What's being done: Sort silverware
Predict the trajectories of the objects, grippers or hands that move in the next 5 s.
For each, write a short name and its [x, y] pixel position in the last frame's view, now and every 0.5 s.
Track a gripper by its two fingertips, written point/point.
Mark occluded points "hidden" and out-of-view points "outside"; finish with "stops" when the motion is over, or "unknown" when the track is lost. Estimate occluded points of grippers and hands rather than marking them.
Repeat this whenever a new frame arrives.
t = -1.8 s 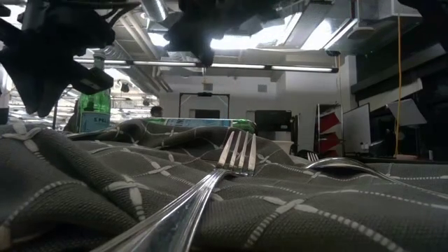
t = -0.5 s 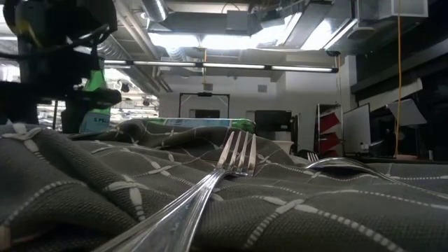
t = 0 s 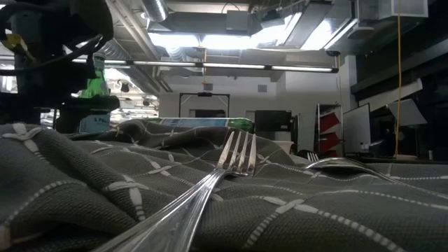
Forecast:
silver table knife: hidden hidden hidden [92, 81] [181, 60] [204, 83] hidden hidden hidden hidden hidden
robot's left gripper: [63, 164]/[48, 166] [41, 165]/[33, 166] [47, 147]/[40, 147] [105, 80]/[100, 78] [195, 60]/[194, 59] [213, 95]/[213, 96] [209, 135]/[209, 137] [209, 137]/[209, 140] [198, 97]/[199, 97] [155, 64]/[154, 60] [143, 62]/[142, 57]
robot's right gripper: outside outside outside [281, 8]/[277, 13] [315, 22]/[311, 26] [323, 16]/[321, 20] [323, 16]/[322, 20] [318, 20]/[320, 24] [310, 47]/[315, 51] [305, 76]/[311, 78] [327, 97]/[332, 97]

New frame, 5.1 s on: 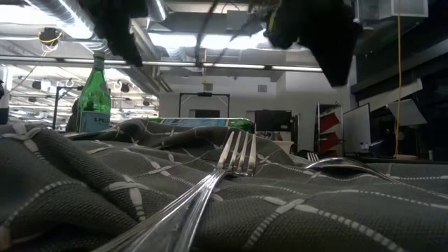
silver fork: hidden hidden hidden hidden hidden hidden hidden [354, 143] [302, 120] [250, 96] [237, 114]
robot's left gripper: [141, 67]/[139, 63] [130, 85]/[129, 81] [131, 85]/[131, 81] [134, 83]/[134, 79] [135, 83]/[135, 78] [136, 82]/[136, 78] [136, 82]/[136, 78] [136, 82]/[136, 78] [136, 82]/[136, 78] [136, 82]/[136, 78] [136, 84]/[139, 80]
robot's right gripper: [336, 86]/[341, 86] [325, 24]/[330, 28] [334, 69]/[341, 75] [329, 141]/[337, 148] [317, 164]/[326, 171] [323, 179]/[332, 183] [333, 184]/[335, 184] [324, 145]/[324, 145] [267, 86]/[268, 86] [236, 92]/[236, 92] [223, 118]/[223, 119]

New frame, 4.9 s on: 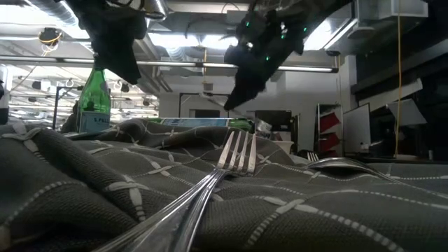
robot's left gripper: [136, 84]/[139, 79] [135, 85]/[140, 80] [114, 84]/[118, 76] [40, 71]/[40, 58] outside outside outside outside outside outside outside
robot's right gripper: [224, 109]/[224, 109] [223, 147]/[223, 147] [222, 152]/[222, 152] [223, 153]/[223, 154] [211, 130]/[212, 133] [188, 74]/[189, 78] [181, 46]/[182, 51] [180, 45]/[181, 51] [179, 43]/[179, 49] [174, 32]/[175, 38] outside/[171, 0]

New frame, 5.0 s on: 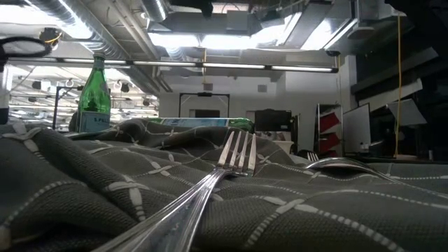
silver table knife: hidden [31, 85] [107, 86] [150, 93] [180, 100] [209, 108] [219, 124] hidden hidden hidden hidden
robot's left gripper: outside outside [103, 96]/[103, 93] [203, 59]/[204, 58] [205, 90]/[206, 90] [202, 121]/[203, 122] [203, 135]/[203, 136] [205, 132]/[206, 135] [207, 115]/[210, 115] stops
robot's right gripper: outside/[171, 0] outside/[186, 5] [229, 19]/[229, 24] [272, 56]/[273, 59] [283, 66]/[286, 68] [283, 65]/[287, 68] [283, 65]/[287, 68] [291, 83]/[295, 85] [316, 115]/[317, 118] [336, 159]/[335, 159] [334, 160]/[333, 159]

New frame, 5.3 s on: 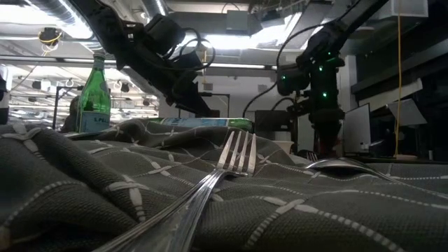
robot's right gripper: [326, 156]/[325, 156] [329, 168]/[328, 166] [327, 158]/[326, 156] [327, 158]/[327, 157] [327, 158]/[326, 157] [329, 160]/[328, 160] [327, 166]/[326, 165] [325, 167]/[324, 166] [327, 175]/[327, 175] [327, 173]/[327, 173] [321, 163]/[322, 164]

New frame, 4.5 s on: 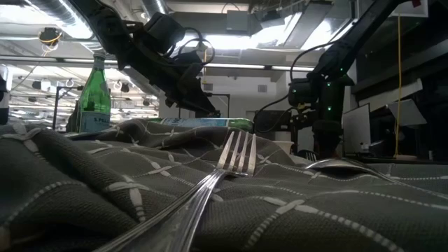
silver table knife: hidden hidden [336, 157] [338, 153] [316, 137] [260, 103] [233, 82] [221, 73] [218, 72] [217, 76] [217, 80]
robot's left gripper: [209, 112]/[213, 111] [209, 112]/[213, 111] [209, 113]/[213, 111] [209, 113]/[213, 111] [209, 113]/[213, 110] [219, 95]/[224, 88] [220, 83]/[225, 76] [219, 81]/[224, 75] [221, 79]/[223, 77] [222, 79]/[222, 78] [220, 86]/[220, 85]
robot's right gripper: [327, 173]/[327, 173] [321, 163]/[322, 164] [316, 157]/[316, 159] [324, 159]/[325, 160] [305, 137]/[306, 138] [252, 102]/[254, 104] [225, 69]/[227, 71] [217, 59]/[219, 62] [216, 58]/[218, 60] [216, 58]/[218, 61] [221, 61]/[225, 69]

